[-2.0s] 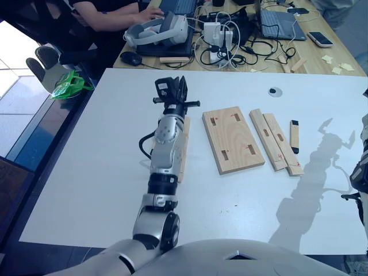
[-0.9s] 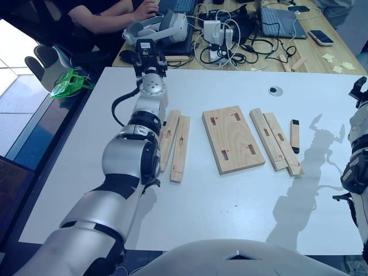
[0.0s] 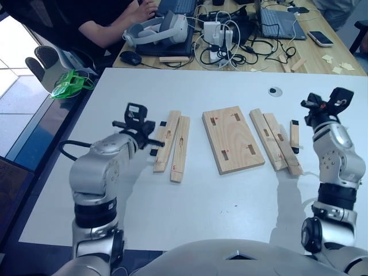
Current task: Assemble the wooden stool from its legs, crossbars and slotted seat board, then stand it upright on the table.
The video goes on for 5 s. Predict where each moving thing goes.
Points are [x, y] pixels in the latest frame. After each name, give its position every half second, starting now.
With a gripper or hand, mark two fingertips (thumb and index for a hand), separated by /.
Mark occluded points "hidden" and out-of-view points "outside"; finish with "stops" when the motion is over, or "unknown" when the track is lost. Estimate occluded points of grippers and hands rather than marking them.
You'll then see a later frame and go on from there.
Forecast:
short wooden crossbar with black ends: [159, 139] [159, 139] [159, 139] [160, 140] [158, 133] [159, 134] [160, 134] [164, 95] [179, 70] [201, 71] [224, 71]
wooden leg marked 1: [167, 141] [167, 141] [167, 141] [175, 141] stops
wooden leg marked 3: [181, 149] [181, 149] [181, 149] [188, 148] stops
left gripper: [142, 124]/[154, 122] [153, 151]/[159, 151] [143, 158]/[148, 160] [156, 159]/[171, 164] [144, 151]/[160, 155] [149, 141]/[163, 142] [152, 141]/[162, 142] [154, 109]/[164, 110] [168, 86]/[178, 89] [188, 81]/[198, 88] [209, 77]/[218, 88]
right gripper: [311, 94]/[319, 96] [281, 103]/[285, 103] [283, 108]/[286, 109] [278, 110]/[282, 110] [278, 108]/[281, 108] [279, 106]/[282, 106] [286, 98]/[291, 97] [271, 74]/[276, 73] [253, 55]/[260, 54] [245, 47]/[253, 46] [236, 39]/[246, 37]
hand on the left: [151, 4]/[158, 8] [141, 7]/[148, 12] [123, 13]/[129, 20] [36, 2]/[28, 1] [29, 5]/[18, 2] [35, 3]/[24, 1] [86, 55]/[81, 60] [105, 72]/[102, 80] stops
hand on the right: outside [137, 6]/[144, 7] [101, 46]/[95, 50] [101, 61]/[91, 63] [107, 70]/[102, 76] [103, 70]/[98, 76] [96, 73]/[90, 79] [93, 71]/[85, 77] [93, 69]/[83, 74] stops

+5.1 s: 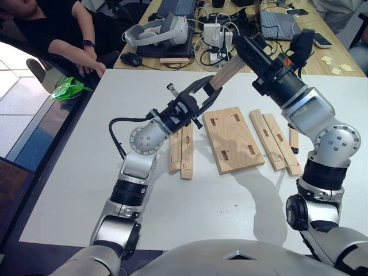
short wooden crossbar with black ends: [228, 71] [252, 85] [276, 98] [287, 124] [289, 130] [289, 130] [286, 130] [286, 126] [285, 124] [284, 124] [290, 125]
wooden leg marked 2: [283, 144] [283, 144] [283, 144] [283, 144] [282, 144] [282, 145] [278, 145] [277, 142] [275, 140] [274, 140] [278, 138]
left gripper: [213, 76]/[222, 88] [167, 81]/[186, 84] [120, 86]/[150, 80] [114, 102]/[147, 93] [113, 106]/[146, 100] [111, 108]/[144, 104] [111, 108]/[143, 105] [114, 105]/[147, 102] [117, 103]/[150, 100] [118, 102]/[151, 99] [120, 100]/[153, 95]
right gripper: [235, 38]/[244, 36] [256, 59]/[270, 56] [278, 79]/[296, 76] [288, 108]/[304, 106] [287, 114]/[300, 113] [285, 114]/[295, 113] [288, 115]/[300, 113] [292, 90]/[309, 89] [290, 79]/[311, 77] [280, 86]/[304, 84] [281, 98]/[300, 99]
hand on the right: [93, 69]/[83, 74] [99, 67]/[90, 72] [105, 65]/[97, 70] [111, 60]/[106, 65] outside outside outside outside outside outside outside

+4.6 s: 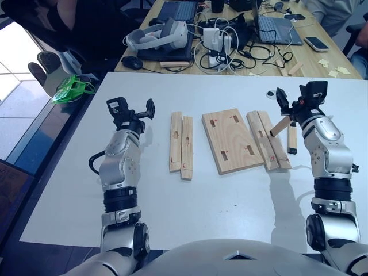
short wooden crossbar with black ends: [283, 124] [291, 126] [299, 128] [303, 129] [305, 130] [305, 127] [308, 116] [310, 105] [291, 80] [260, 70] [240, 72]
wooden leg marked 2: [274, 140] [279, 137] [285, 135] [288, 133] [289, 133] [289, 131] [288, 121] [287, 111] [271, 97] [247, 95] [232, 101]
short wooden crossbar with black ends: [292, 137] [294, 137] [297, 137] [299, 137] [300, 136] [299, 136] [297, 137] [295, 137] [294, 137] hidden hidden
left gripper: [118, 102]/[151, 98] [121, 99]/[153, 94] [123, 97]/[155, 89] [125, 96]/[157, 86] [126, 95]/[157, 86] [125, 95]/[157, 85] [124, 95]/[156, 86] [123, 95]/[155, 86] [157, 89]/[191, 85] [173, 87]/[208, 82] [179, 90]/[198, 86]
right gripper: [278, 88]/[302, 86] [282, 101]/[299, 102] [285, 113]/[296, 118] [284, 121]/[293, 128] [281, 125]/[290, 132] [278, 123]/[287, 130] [280, 113]/[288, 120] [281, 104]/[290, 110] [266, 90]/[266, 99] [242, 88]/[238, 98] [225, 95]/[223, 105]
hand on the left: outside outside [136, 16]/[140, 21] [138, 10]/[142, 17] [142, 3]/[145, 11] [144, 3]/[149, 8] [144, 4]/[149, 9] [143, 5]/[149, 10] [145, 6]/[151, 11] [144, 5]/[150, 10] [142, 3]/[148, 9]
hand on the right: outside outside [137, 10]/[145, 16] [141, 10]/[147, 15] [145, 9]/[150, 14] outside outside [140, 6]/[148, 7] [142, 5]/[152, 7] [143, 3]/[152, 5] [144, 2]/[152, 5]

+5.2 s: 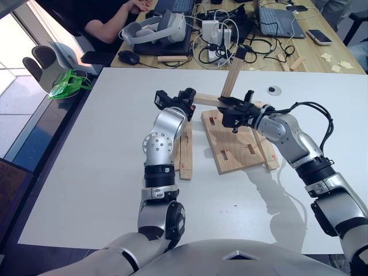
short wooden crossbar with black ends: [233, 74] [233, 76] [243, 81] [227, 24] [221, 33] [221, 39] [215, 58] [209, 77] [211, 86] [211, 93] [214, 99]
wooden leg marked 2: [227, 103] [227, 103] [225, 107] [203, 49] [197, 54] [198, 58] [190, 68] [183, 79] [186, 85] [187, 91] [189, 96]
slotted wooden seat board: [233, 140] [233, 140] [233, 140] [233, 140] [233, 140] [230, 137] [222, 123] [214, 110] stops
left gripper: [182, 92]/[193, 89] [186, 91]/[193, 88] [191, 87]/[200, 84] [169, 15]/[183, 20] [165, 17]/[181, 29] [168, 18]/[182, 31] [164, 33]/[176, 36] [161, 47]/[170, 42] [165, 54]/[175, 50] [167, 62]/[177, 58] [171, 68]/[183, 65]
right gripper: [220, 98]/[218, 108] [219, 99]/[217, 109] [210, 99]/[208, 117] [250, 141]/[250, 157] [271, 184]/[272, 186] [249, 170]/[249, 173] [245, 161]/[245, 163] [241, 151]/[241, 154] [240, 150]/[240, 152] stops

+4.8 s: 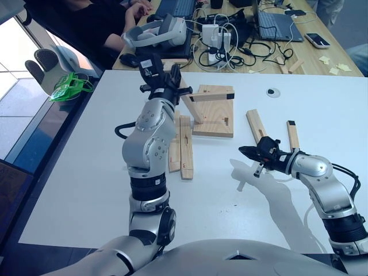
short wooden crossbar with black ends: [211, 96] [218, 103] [221, 105] stops
wooden leg marked 1: [174, 141] [175, 141] [175, 141] [175, 141] [172, 141] [170, 142] [176, 140] [163, 115] [121, 42] hidden [230, 9]
wooden leg marked 2: [187, 95] [192, 98] stops
left gripper: [167, 68]/[177, 64] [177, 69]/[191, 66] [136, 68]/[163, 66] [134, 115]/[164, 116] [153, 152]/[177, 154] [158, 151]/[175, 152] [168, 148]/[181, 148] [155, 126]/[166, 126] [113, 69]/[130, 70] outside [208, 0]/[227, 30]
right gripper: [239, 148]/[239, 150] [238, 149]/[239, 151] [238, 149]/[238, 151] [237, 138]/[237, 141] [238, 125]/[237, 128] [257, 96]/[255, 98] [313, 39]/[310, 41] [353, 3]/[348, 4] [312, 21]/[307, 22] outside outside
hand on the left: [142, 5]/[148, 11] [146, 4]/[152, 9] [150, 3]/[156, 7] [152, 2]/[158, 7] [152, 2]/[158, 7] [153, 4]/[159, 9] outside outside outside outside outside
hand on the right: [145, 5]/[153, 9] outside outside outside outside outside outside outside outside outside [94, 53]/[101, 64]

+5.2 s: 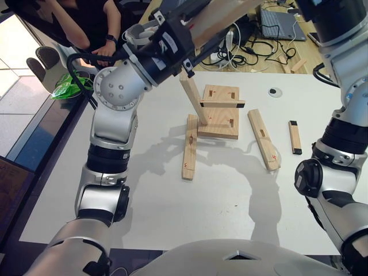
short wooden crossbar with black ends: [223, 103] [223, 103] [223, 103] [222, 103] [223, 104] [231, 106] [244, 107] [251, 106] [250, 105] stops
wooden leg marked 1: [230, 9] [229, 6] [265, 2] [289, 50] [292, 100] [279, 101] [280, 101] [282, 98] [279, 94] [275, 92] [273, 91]
wooden leg marked 2: [194, 98] [194, 98] [194, 98] [193, 97] [195, 97] [204, 99] [222, 104] [230, 107] [229, 108] stops
slotted wooden seat board: [219, 112] [219, 112] [219, 112] [218, 111] [218, 111] [221, 112] [227, 114] stops
left gripper: [208, 0]/[227, 30] [206, 0]/[226, 29] outside outside [159, 87]/[187, 91] [175, 99]/[202, 104] [189, 102]/[215, 111] [190, 102]/[217, 111] [182, 101]/[210, 106] [179, 100]/[207, 102] [178, 100]/[206, 102]
right gripper: outside outside outside outside [308, 79]/[318, 83] [295, 80]/[304, 83] [296, 79]/[306, 82] [296, 77]/[306, 79] [289, 73]/[299, 75] [281, 70]/[291, 72] [276, 70]/[286, 71]
hand on the left: outside [35, 5]/[28, 1] outside outside [27, 8]/[21, 0] [21, 7]/[15, 0] [35, 7]/[30, 0] [45, 7]/[40, 0] [50, 7]/[45, 0] [47, 8]/[42, 0] [26, 7]/[21, 0]
hand on the right: [94, 53]/[101, 64] [101, 52]/[106, 60] [104, 54]/[110, 62] [106, 62]/[105, 70] [101, 76]/[95, 85] [96, 83]/[91, 91] [99, 78]/[94, 86] outside outside outside [98, 83]/[93, 90]

